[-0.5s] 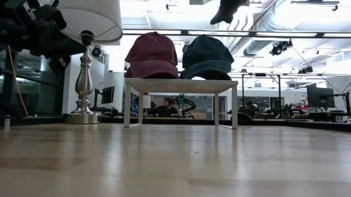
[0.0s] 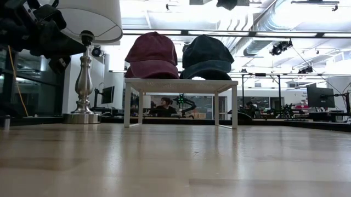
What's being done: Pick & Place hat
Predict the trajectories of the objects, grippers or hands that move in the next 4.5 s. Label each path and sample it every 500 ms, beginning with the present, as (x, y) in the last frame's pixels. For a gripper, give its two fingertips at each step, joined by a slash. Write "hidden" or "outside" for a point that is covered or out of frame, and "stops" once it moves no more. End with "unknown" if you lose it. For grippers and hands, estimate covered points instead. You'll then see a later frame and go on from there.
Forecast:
robot's right gripper: (216, 6)/(216, 6) (238, 11)/(238, 11) (263, 19)/(263, 19) (270, 23)/(270, 23) (276, 27)/(276, 27) (276, 36)/(276, 36) (275, 42)/(275, 42) (275, 55)/(275, 55) stops

